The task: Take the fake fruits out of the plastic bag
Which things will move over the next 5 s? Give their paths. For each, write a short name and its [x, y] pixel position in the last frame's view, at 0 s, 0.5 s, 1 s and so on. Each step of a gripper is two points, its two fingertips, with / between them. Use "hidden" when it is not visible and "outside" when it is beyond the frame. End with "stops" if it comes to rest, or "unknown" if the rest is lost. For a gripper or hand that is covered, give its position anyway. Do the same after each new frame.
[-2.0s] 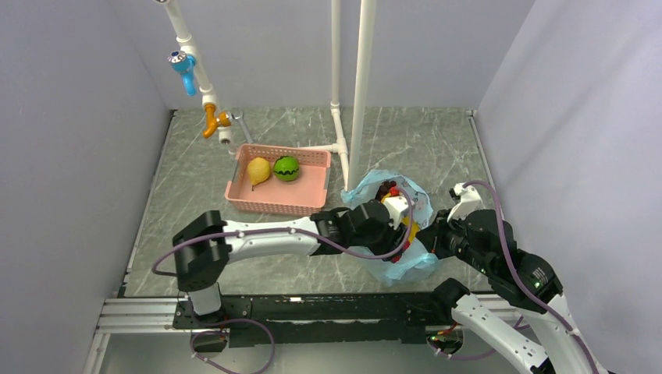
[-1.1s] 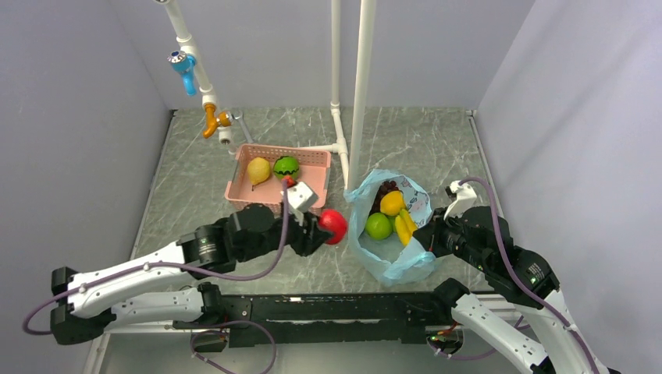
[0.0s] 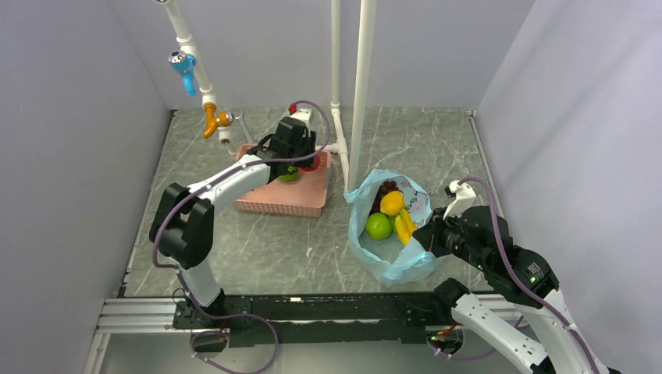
robot's left gripper: [302, 156]/[314, 158] [303, 163]/[320, 166] [288, 159]/[313, 164] [310, 201]/[328, 216] [360, 228]/[371, 247] [376, 215]/[392, 236] [372, 218]/[389, 240] [366, 216]/[382, 237] stops

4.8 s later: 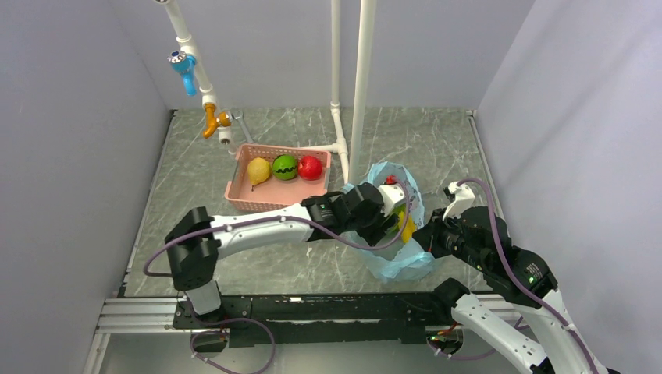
round green lime: [386, 224] [353, 217] [320, 211] [287, 204] [297, 179] [304, 185] [306, 190] stops
robot's left gripper: [371, 216]/[385, 233] [369, 219]/[382, 238] [333, 229]/[345, 248] [274, 208]/[294, 213] [283, 178]/[303, 181] [293, 187]/[312, 190] [295, 195]/[318, 198] [291, 187]/[317, 191] [299, 203]/[322, 209] [353, 227]/[374, 238] [377, 217]/[399, 228]

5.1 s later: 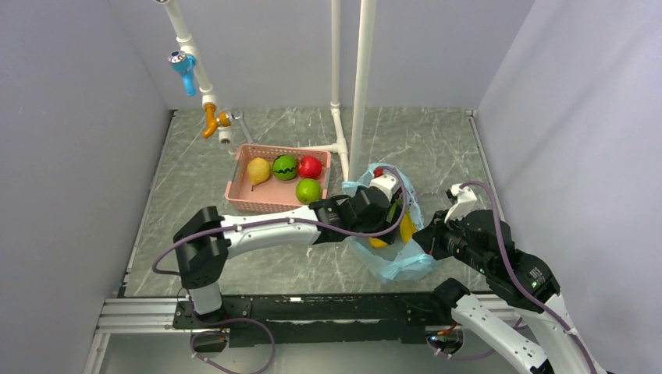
orange-yellow lemon: [382, 233] [380, 234] [379, 232] [380, 229] [381, 219] [377, 218] [335, 211] [274, 187] [276, 184] [283, 191] [286, 193]
robot's left gripper: [373, 218]/[398, 231] [366, 219]/[392, 235] [365, 221]/[383, 233] [365, 219]/[382, 230] [371, 217]/[388, 229] [370, 215]/[386, 229] [330, 212]/[348, 223] [266, 191]/[288, 192] [268, 181]/[288, 184] [274, 188]/[292, 192] [274, 192]/[299, 196]

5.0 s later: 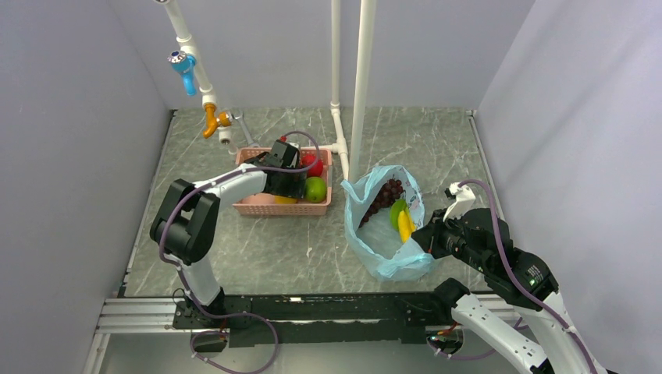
green starfruit: [398, 213] [398, 213] [398, 215] [398, 215] [397, 215] [397, 215] [398, 215] [400, 216] [400, 217] hidden [384, 216]
robot's left gripper: [274, 192]/[299, 196] [276, 179]/[301, 182] [321, 199]/[336, 212] [366, 220]/[377, 232] [380, 219]/[392, 231] [383, 215]/[397, 226] [383, 201]/[402, 214] [384, 199]/[405, 213] [388, 197]/[411, 212] [392, 204]/[405, 212] [384, 210]/[395, 218]
robot's right gripper: [413, 234]/[413, 234] [410, 239]/[411, 239] [408, 268]/[409, 268] [413, 258]/[413, 258] [419, 251]/[420, 251] [421, 274]/[421, 274] [422, 272]/[422, 272] [421, 264]/[421, 264] [420, 252]/[420, 252] stops

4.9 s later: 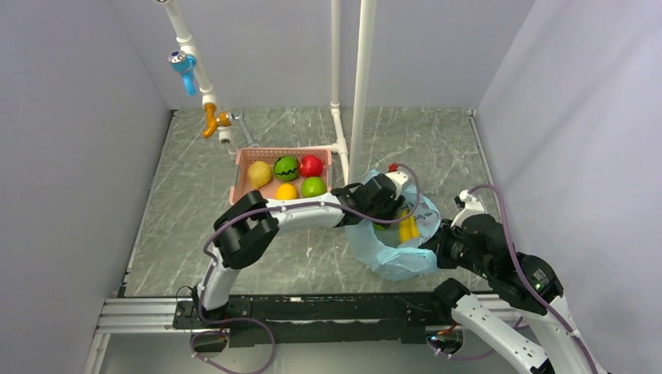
green starfruit: [384, 216] [385, 218] [370, 210] [308, 189] [262, 187] [260, 190] [258, 193] [253, 193] [251, 192] hidden [251, 192]
robot's left gripper: [383, 211]/[394, 219] [385, 212]/[395, 222] [375, 203]/[384, 215] [310, 184]/[323, 192] [254, 179]/[269, 179] [249, 179]/[262, 173] [241, 192]/[259, 181] [248, 183]/[273, 172] [298, 182]/[319, 181] [363, 209]/[369, 226] [394, 219]/[400, 233]

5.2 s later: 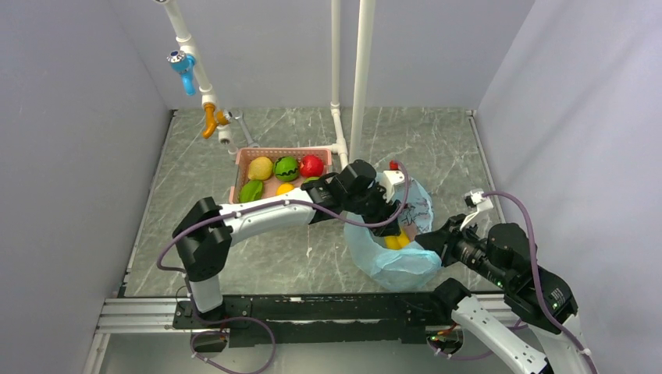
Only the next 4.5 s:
yellow banana bunch: [398, 240] [398, 239] [398, 239] [399, 238] [399, 235] [396, 233] [392, 227] [385, 224] [379, 225] [386, 218]
robot's left gripper: [392, 220]/[400, 233] [380, 219]/[395, 238] [374, 230]/[396, 239] [389, 232]/[398, 234] [394, 225]/[397, 226] [391, 218]/[394, 220] [388, 218]/[391, 220] [378, 205]/[381, 207] [377, 207]/[379, 209] [385, 193]/[387, 196]

